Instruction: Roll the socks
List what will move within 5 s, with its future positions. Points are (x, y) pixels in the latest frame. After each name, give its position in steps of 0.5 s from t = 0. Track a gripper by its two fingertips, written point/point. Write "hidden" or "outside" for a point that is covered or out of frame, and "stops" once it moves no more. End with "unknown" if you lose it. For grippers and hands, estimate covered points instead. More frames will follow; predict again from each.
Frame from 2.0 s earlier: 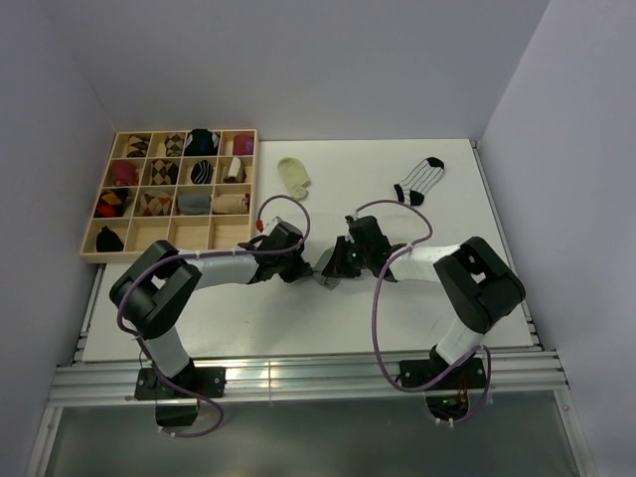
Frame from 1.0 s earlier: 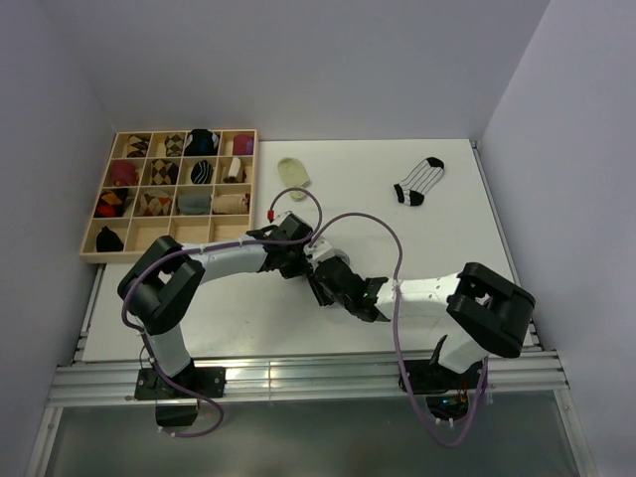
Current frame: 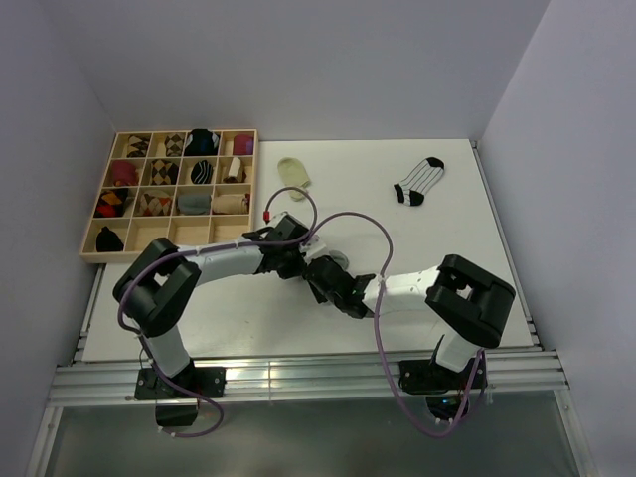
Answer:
grey sock: (332, 264) (324, 266) (324, 267) (324, 267) (323, 268) (320, 269) hidden hidden (325, 265) (320, 267) (317, 269)
robot's left gripper: (304, 272)/(304, 272) (289, 268)/(307, 258) (291, 276)/(311, 264) (297, 277)/(311, 269) (307, 271)/(307, 271) (306, 267)/(306, 267) (305, 268)/(305, 268) (306, 269)/(306, 269) (306, 270)/(306, 270) (289, 270)/(308, 264) (281, 269)/(304, 259)

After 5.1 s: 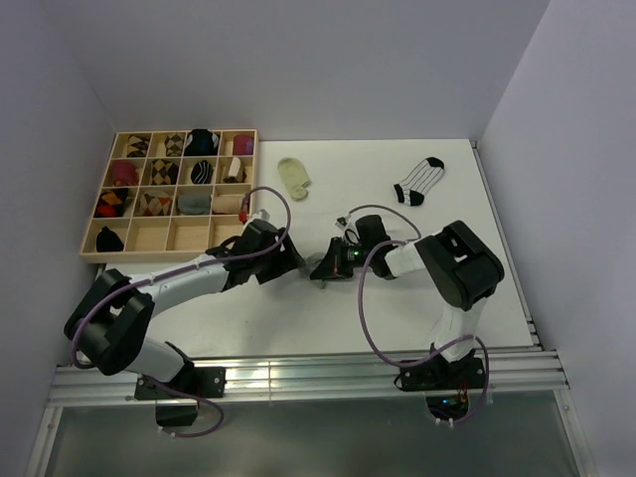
robot's left gripper: (281, 273)/(304, 262) (288, 278)/(307, 269) (299, 271)/(305, 267) (300, 267)/(301, 267) (303, 266)/(303, 265) (303, 266)/(303, 266) (296, 264)/(305, 261) (277, 257)/(302, 246) (283, 274)/(306, 263) (289, 274)/(304, 267) (298, 270)/(300, 269)
robot's right gripper: (311, 277)/(311, 277) (310, 279)/(310, 280) (310, 279)/(311, 279) (312, 266)/(320, 266) (304, 282)/(314, 275) (305, 285)/(314, 278) (311, 276)/(311, 276) (313, 279)/(313, 279) (311, 283)/(311, 283) (310, 283)/(310, 283) (313, 277)/(317, 277)

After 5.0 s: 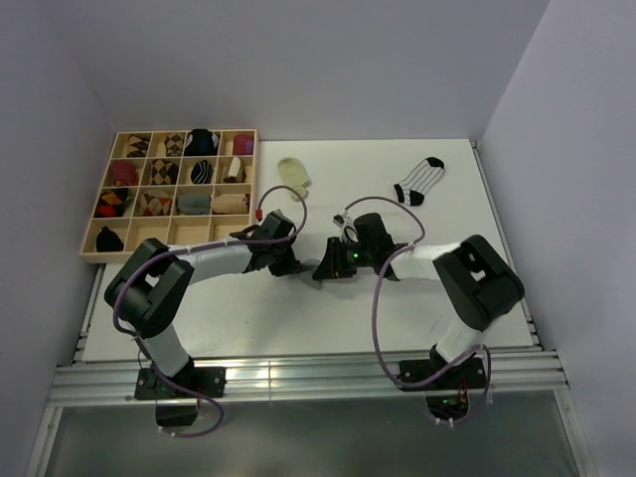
grey sock: (310, 273) hidden (312, 268) (311, 268) hidden (298, 278) (296, 280) (299, 279) (301, 279) (302, 277) (289, 262)
robot's left gripper: (298, 270)/(300, 269) (299, 267)/(301, 266) (299, 266)/(301, 266) (298, 266)/(300, 265) (284, 253)/(306, 248) (261, 246)/(285, 233) (266, 279)/(289, 266) (278, 279)/(298, 269) (290, 275)/(308, 267) (300, 270)/(304, 268) (293, 266)/(298, 264)
robot's right gripper: (313, 277)/(317, 277) (303, 286)/(314, 278) (302, 289)/(312, 279) (310, 280)/(311, 279) (310, 282)/(310, 282) (309, 285)/(309, 285) (304, 285)/(304, 285) (305, 285)/(305, 285) (304, 281)/(304, 281) (306, 278)/(306, 279) (324, 268)/(333, 271)

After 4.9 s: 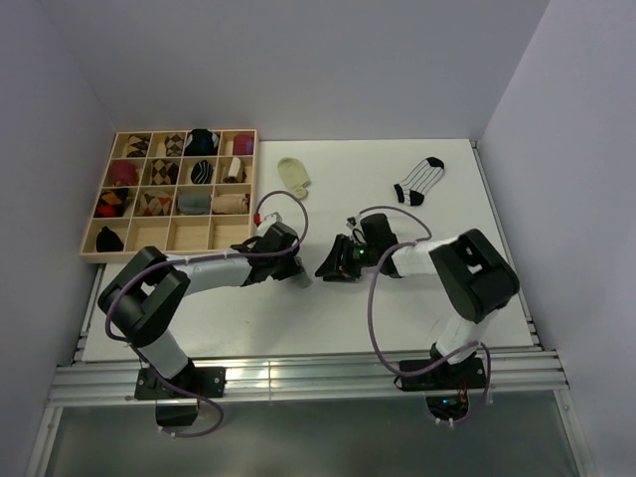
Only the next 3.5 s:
grey sock: (301, 275) (254, 224) (185, 213) (160, 229) (152, 239) stops
robot's left gripper: (297, 270)/(301, 268) (269, 217)/(273, 215) (167, 206)/(171, 203) (147, 231)/(151, 228) (146, 243)/(150, 240) (143, 248)/(162, 233) (127, 231)/(152, 208) (95, 188)/(128, 161)
robot's right gripper: (317, 273)/(324, 277) (347, 249)/(366, 250) (361, 249)/(386, 247) (364, 247)/(389, 246) (364, 247)/(390, 247) (364, 249)/(390, 248) (377, 233)/(405, 233) (423, 213)/(459, 219)

